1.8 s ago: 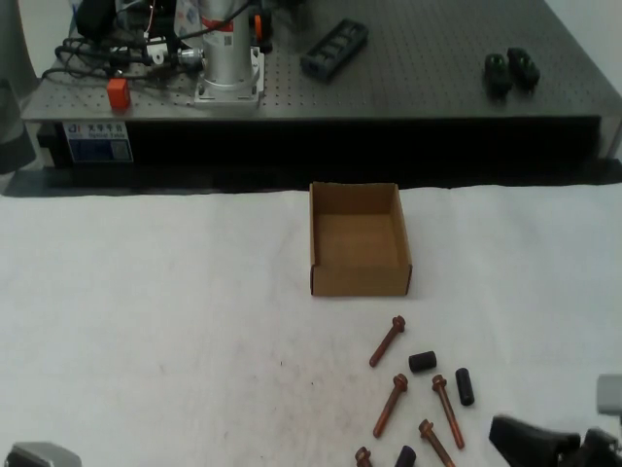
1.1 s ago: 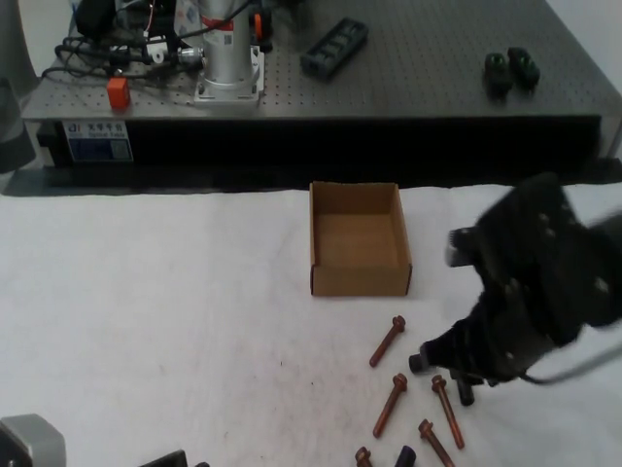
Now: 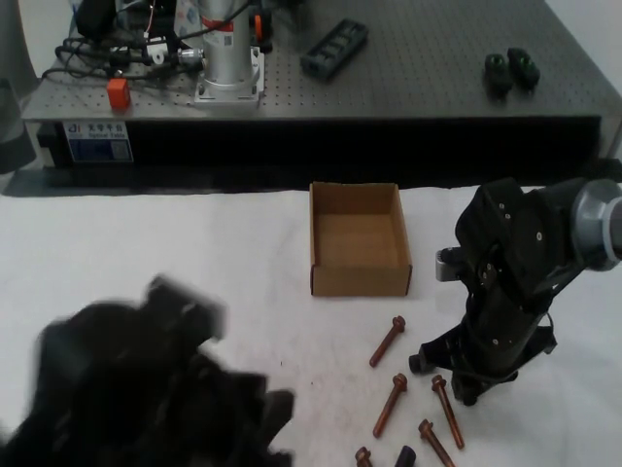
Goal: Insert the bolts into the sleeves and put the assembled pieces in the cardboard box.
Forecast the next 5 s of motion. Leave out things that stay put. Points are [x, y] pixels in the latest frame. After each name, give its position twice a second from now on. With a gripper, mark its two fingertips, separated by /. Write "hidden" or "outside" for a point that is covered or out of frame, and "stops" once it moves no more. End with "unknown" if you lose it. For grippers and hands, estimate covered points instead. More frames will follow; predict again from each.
copper bolt: [388, 341] [388, 341] [388, 341] [388, 324] [375, 261] [354, 201] [354, 194] [354, 187] [357, 190] [366, 209] [375, 227]
black sleeve: [466, 387] [497, 358] [527, 338] [536, 333] [463, 344] [369, 344] [361, 303] [353, 262] [352, 234] [363, 224] [373, 215]
left gripper: [260, 380]/[290, 398] [329, 333]/[358, 347] [375, 315]/[398, 326] [384, 314]/[398, 323] [376, 244]/[385, 254] [361, 175]/[365, 189] [361, 167]/[365, 181] [361, 159]/[365, 174] [357, 180]/[362, 196] [347, 245]/[354, 263] [336, 311]/[347, 329]
right gripper: [457, 393]/[476, 389] [485, 361]/[504, 357] [514, 339]/[533, 334] [522, 333]/[539, 326] [450, 348]/[460, 332] [361, 358]/[363, 334] [352, 317]/[354, 293] [343, 276]/[345, 252] [342, 246]/[347, 226] [354, 233]/[364, 220] [366, 220]/[381, 215]

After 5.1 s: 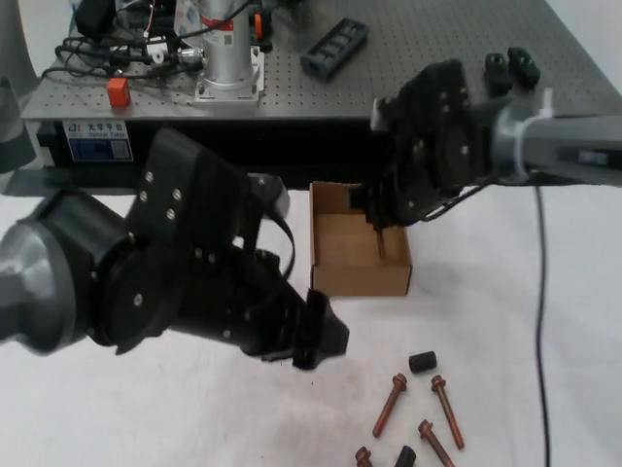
copper bolt: [377, 231] [371, 239] [366, 246] stops
copper bolt: [448, 411] [448, 411] [448, 411] [454, 413] [483, 425] [512, 421] [487, 366] [406, 244] [395, 240] [394, 250] [343, 226]
black sleeve: [375, 213] [370, 230] [366, 243] stops
black sleeve: hidden hidden hidden hidden hidden hidden hidden [393, 365] [383, 325] [387, 309] [341, 236]
left gripper: [334, 324]/[345, 342] [333, 339]/[342, 356] [332, 350]/[340, 367] [332, 365]/[344, 379] [332, 438]/[361, 442] [339, 465]/[365, 465] [362, 465]/[380, 465] [395, 371]/[405, 385] [387, 331]/[397, 345] [392, 313]/[400, 328] [338, 235]/[353, 245]
right gripper: [368, 218]/[385, 214] [396, 271]/[418, 266] [421, 336]/[447, 330] [438, 426]/[460, 421] [471, 427]/[489, 423] [502, 416]/[516, 410] [477, 360]/[485, 349] [395, 237]/[399, 220] [382, 233]/[387, 214] [380, 245]/[385, 225] [437, 318]/[441, 298]

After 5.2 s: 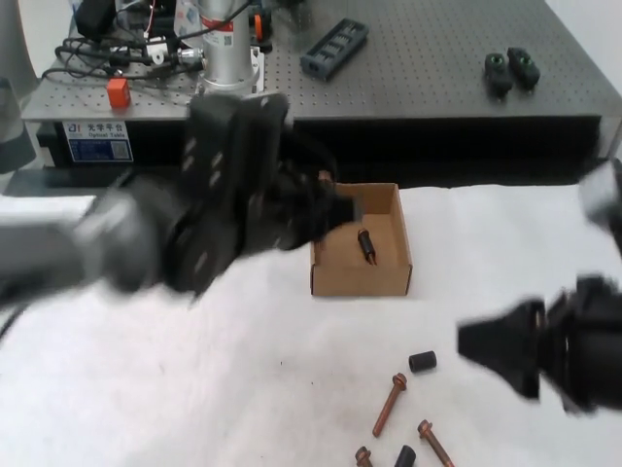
copper bolt: [323, 216] [347, 220] [352, 243] [355, 244] hidden [356, 244] [356, 244] [356, 244] hidden [356, 244] [356, 244]
copper bolt: [439, 449] [439, 449] [439, 449] [441, 446] [449, 433] [532, 369] [573, 340] [549, 309] [468, 245] [423, 214] [423, 223]
black sleeve: [323, 207] [348, 212] [353, 238] [356, 238] hidden [357, 239] [357, 239] [357, 239] hidden [357, 239] [357, 239]
black sleeve: [404, 460] [404, 460] [404, 460] [404, 460] [404, 460] hidden hidden hidden hidden [411, 308] [416, 291]
left gripper: [317, 204]/[333, 212] [338, 212]/[356, 216] [334, 225]/[359, 227] [323, 236]/[352, 241] [346, 384]/[367, 393] [378, 439]/[405, 444] [392, 462]/[416, 465] [392, 433]/[411, 440] [398, 359]/[412, 371] [415, 303]/[423, 322] [420, 286]/[428, 305]
right gripper: [460, 347]/[464, 327] [468, 452]/[481, 434] [436, 460]/[465, 455] [432, 451]/[449, 444] [440, 433]/[455, 426] [523, 361]/[537, 355] [564, 328]/[577, 323] [540, 298]/[551, 288] [462, 234]/[468, 216] [417, 202]/[425, 181] [416, 211]/[424, 190]

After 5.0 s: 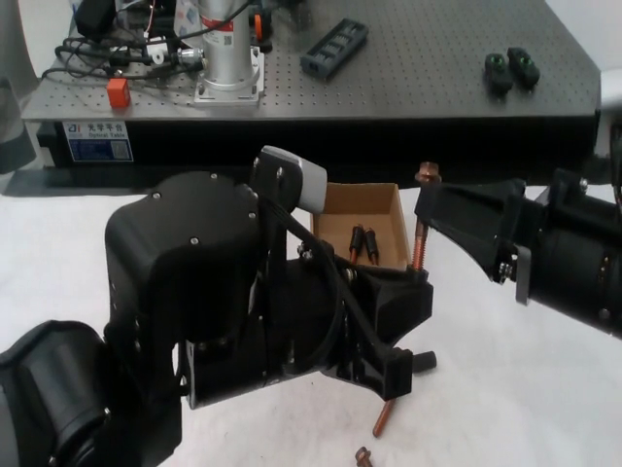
copper bolt: [423, 223] [383, 240] [350, 186] [352, 219] [343, 246] [338, 247] [333, 249] stops
black sleeve: [416, 291] [383, 235] [352, 175] [353, 212] [343, 243] [338, 244] [333, 246] stops
black sleeve: [423, 362] [423, 362] [423, 362] [423, 362] [423, 362] [423, 362] [423, 362] [408, 369] [388, 378] [377, 383] hidden
left gripper: [420, 286]/[428, 305] [384, 225]/[394, 242] [345, 175]/[362, 182] [343, 211]/[362, 215] [315, 239]/[335, 243] [264, 259]/[284, 263] [213, 279]/[233, 283] [186, 300]/[204, 305] [164, 321]/[180, 326] [153, 333]/[169, 338] [158, 333]/[175, 339]
right gripper: [416, 211]/[424, 190] [442, 232]/[449, 208] [501, 318]/[507, 296] [494, 401]/[500, 378] [465, 416]/[474, 391] [443, 393]/[451, 372] [422, 369]/[428, 353] [403, 374]/[410, 359] [384, 385]/[392, 370] [408, 421]/[422, 413] [457, 465]/[489, 465]

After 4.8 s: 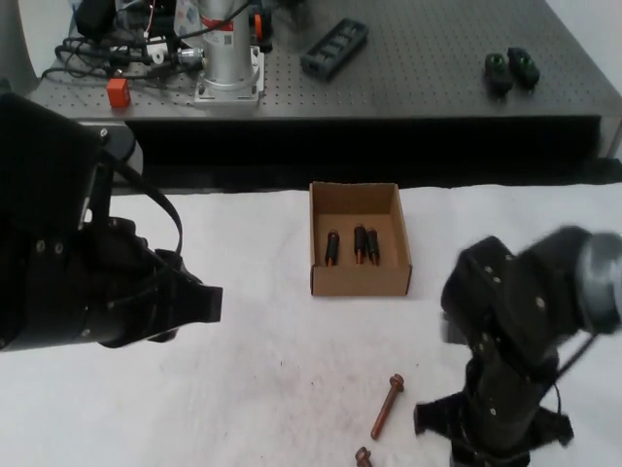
copper bolt: [388, 406] [388, 406] [388, 406] [388, 406] [388, 406] [388, 405] [387, 404] [386, 402] [388, 367] [396, 284] [410, 234]
black sleeve: hidden [468, 465] hidden hidden hidden [532, 434] [540, 427] [547, 420] [518, 399] [433, 357] [408, 315]
left gripper: [155, 331]/[172, 337] [162, 336]/[179, 341] [162, 338]/[179, 343] [162, 338]/[179, 343] [202, 364]/[220, 371] [328, 441]/[347, 447] [348, 425]/[365, 431] [368, 409]/[383, 415] [385, 359]/[397, 368] [397, 260]/[405, 275] [404, 217]/[414, 236]
right gripper: [461, 465]/[482, 465] [452, 462]/[501, 465] [457, 465]/[494, 465] [453, 465]/[483, 465] [470, 462]/[489, 460] [525, 443]/[540, 433] [530, 440]/[546, 428] [535, 437]/[551, 423] [504, 420]/[517, 404] [417, 383]/[424, 363] [392, 341]/[396, 320]

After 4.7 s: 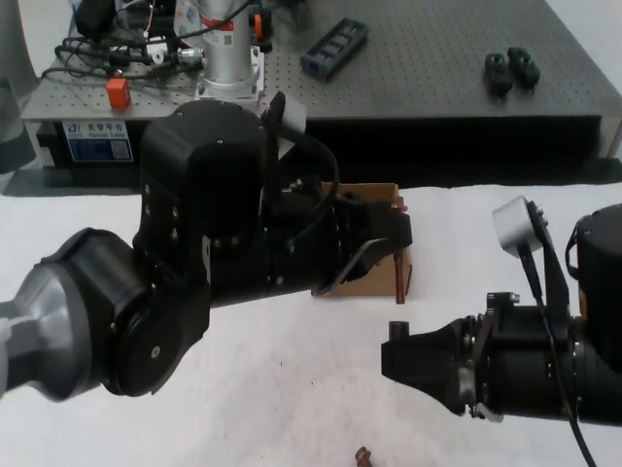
copper bolt: hidden hidden hidden hidden hidden [360, 244] [351, 243] [344, 242] stops
copper bolt: [399, 250] [417, 223] [435, 196] [429, 177] [407, 164] [387, 203] [388, 241] stops
copper bolt: [366, 463] [366, 463] [366, 463] [366, 463] [366, 463] [366, 463] [366, 463] hidden hidden hidden [417, 422]
black sleeve: hidden hidden hidden hidden hidden [360, 238] [351, 237] [345, 235] stops
black sleeve: [398, 341] [414, 298] [430, 256] [425, 212] [407, 167] [387, 197] [387, 235] stops
left gripper: [402, 220]/[408, 237] [406, 215]/[417, 235] [409, 210]/[427, 233] [408, 222]/[426, 244] [405, 245]/[418, 266] [381, 293]/[392, 313] [364, 324]/[374, 343] [293, 376]/[307, 391] [202, 435]/[221, 444] [202, 440]/[221, 449] [231, 446]/[251, 456]
right gripper: [383, 368]/[387, 346] [397, 322]/[403, 302] [412, 277]/[418, 258] [409, 230]/[417, 213] [395, 182]/[404, 166] [376, 207]/[395, 199] [368, 215]/[395, 210] [362, 313]/[392, 310] [361, 465]/[387, 465] [367, 460]/[383, 458] [408, 420]/[422, 413]

